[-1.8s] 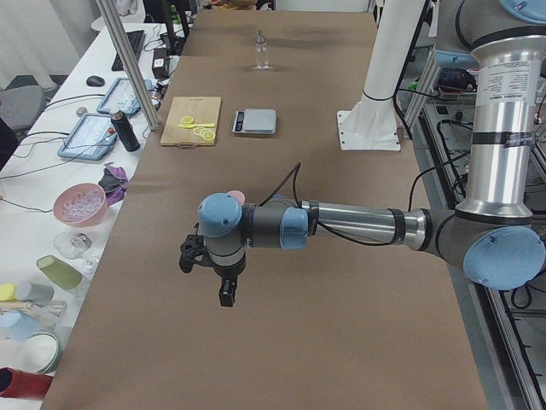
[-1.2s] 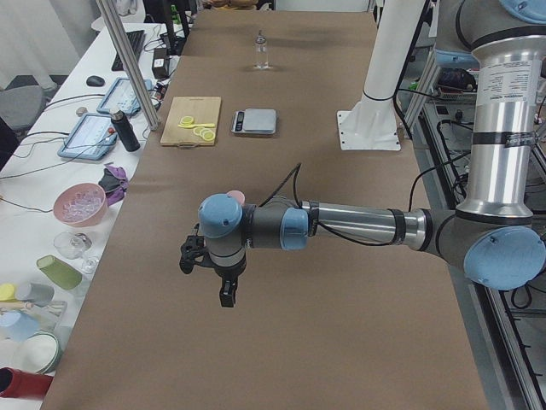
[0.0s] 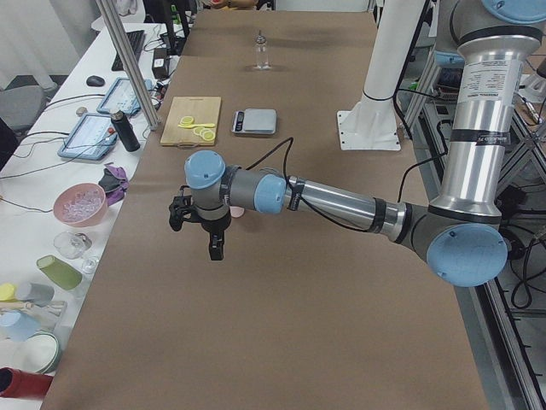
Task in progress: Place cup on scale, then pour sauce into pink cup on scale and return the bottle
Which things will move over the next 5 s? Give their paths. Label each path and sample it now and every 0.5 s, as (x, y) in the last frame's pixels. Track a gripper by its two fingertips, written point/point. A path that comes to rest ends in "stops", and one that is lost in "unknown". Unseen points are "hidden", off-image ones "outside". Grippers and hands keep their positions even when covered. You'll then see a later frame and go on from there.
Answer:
pink cup: (236, 203) (236, 203) (236, 203) (236, 203) (236, 203) (236, 203) (236, 203) (236, 199) (236, 187) (236, 175) (239, 160)
robot's left gripper: (220, 260)/(223, 232) (221, 235)/(223, 210) (227, 217)/(228, 195) (232, 213)/(233, 193) (232, 213)/(233, 194) (231, 215)/(231, 198) (234, 217)/(235, 202) (236, 215)/(237, 204) (236, 209)/(236, 208) (235, 194)/(235, 194) (241, 167)/(241, 166)
robot's right gripper: (270, 10)/(270, 3) (270, 10)/(270, 3) (271, 11)/(270, 3) (276, 11)/(276, 5) (278, 12)/(278, 5) (276, 11)/(276, 4) (280, 16)/(277, 10) (281, 24)/(278, 19) (279, 24)/(276, 20) stops

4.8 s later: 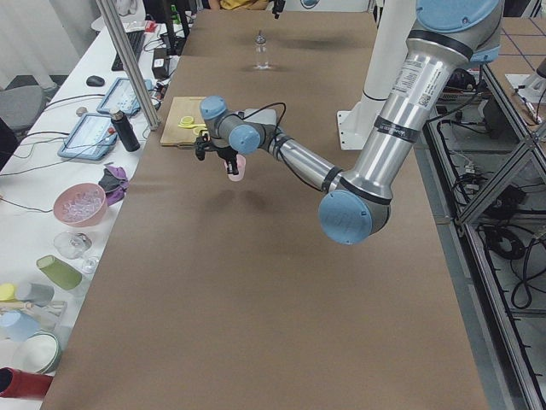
pink cup: (235, 167) (245, 147) (254, 127) (257, 116) (259, 110) (260, 113) stops
robot's left gripper: (236, 177)/(236, 177) (249, 151)/(249, 150) (256, 130)/(256, 129) (259, 117)/(259, 117) (262, 115)/(262, 114) (262, 117)/(262, 117) (263, 121)/(263, 117) (263, 122)/(261, 109) (260, 121)/(257, 106) (257, 129)/(255, 114) (258, 132)/(255, 118)
robot's right gripper: (277, 21)/(275, 16) (274, 29)/(271, 24) (273, 39)/(269, 35) (275, 45)/(270, 41) (272, 50)/(266, 46) (270, 53)/(263, 49) (269, 54)/(262, 50) (267, 55)/(260, 50) (265, 55)/(258, 51) stops

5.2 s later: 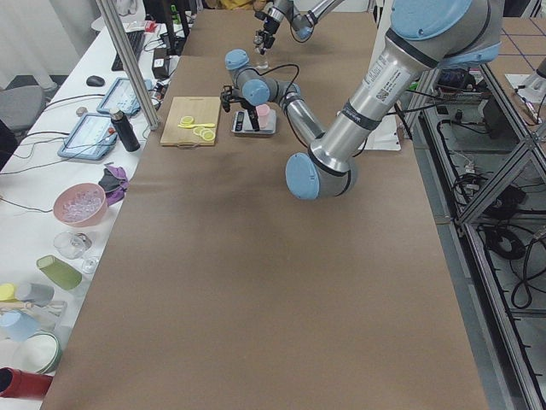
clear glass sauce bottle: (261, 52) (261, 52) (261, 52) (260, 53) (257, 52) (251, 49) (247, 47) (245, 47) (247, 51) (252, 61) (255, 67)
robot's left gripper: (258, 132)/(255, 118) (258, 130)/(256, 116) (259, 131)/(256, 116) (249, 141)/(248, 124) (243, 150)/(243, 133) (234, 170)/(236, 151) (223, 200)/(228, 179) (210, 228)/(217, 205) (213, 259)/(219, 233) (226, 284)/(232, 255) (242, 298)/(246, 268)
robot's right gripper: (262, 57)/(256, 53) (263, 57)/(257, 53) (263, 58)/(258, 55) (263, 58)/(258, 55) (259, 57)/(254, 53) (252, 56)/(246, 50) (249, 53)/(242, 46) (247, 53)/(240, 46) (249, 58)/(242, 52) (255, 67)/(246, 60) (259, 78)/(250, 70)

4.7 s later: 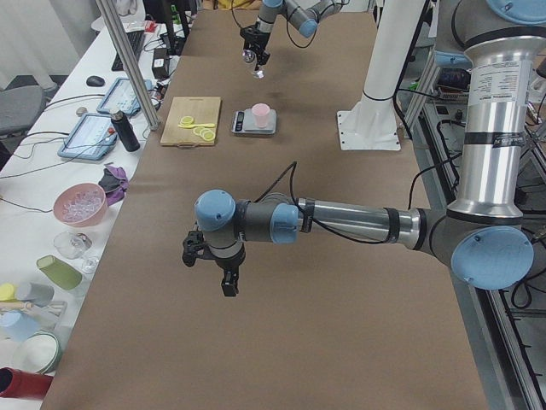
clear glass sauce bottle: (253, 64) (256, 68) (259, 73) (261, 75) (263, 78) (263, 81) (264, 83) (265, 84) stops
robot's left gripper: (233, 291)/(238, 261) (246, 300)/(249, 270) (255, 306)/(256, 275) (259, 308)/(259, 277) (260, 307)/(259, 275) (260, 304)/(258, 272) (259, 300)/(257, 268) stops
robot's right gripper: (257, 72)/(248, 64) (261, 79)/(252, 72) (264, 83)/(255, 75) (267, 84)/(257, 76) (266, 88)/(257, 80) (267, 93)/(257, 84) (268, 97)/(258, 89) (269, 99)/(259, 91) (270, 98)/(260, 90) (273, 97)/(263, 88) (274, 96)/(264, 87)

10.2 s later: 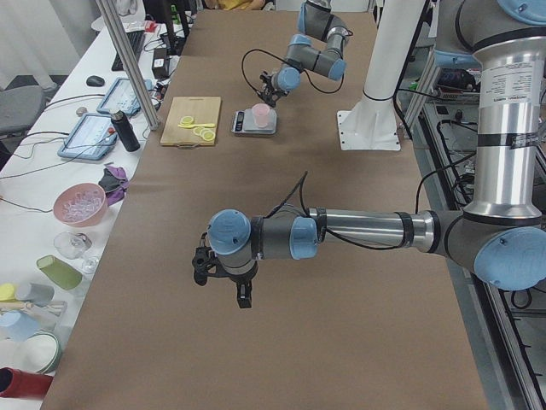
clear glass sauce bottle: (270, 89) (266, 84) (262, 80) (257, 74) (249, 67) (247, 61) (247, 55) (247, 49) (247, 40) (248, 38) (249, 35)
robot's left gripper: (247, 300)/(247, 268) (246, 299)/(246, 267) (244, 297)/(245, 266) (243, 297)/(243, 265) (242, 296)/(243, 265) (236, 292)/(237, 261) (225, 284)/(226, 253) (224, 282)/(225, 251) (223, 284)/(224, 253) stops
robot's right gripper: (276, 92)/(265, 84) (274, 91)/(264, 82) (270, 88)/(260, 79) (261, 85)/(251, 75) (253, 77)/(243, 68) (250, 74)/(241, 65) (251, 69)/(242, 60) (250, 59)/(241, 50) (249, 51)/(242, 42) (251, 49)/(245, 41) (251, 46)/(245, 38)

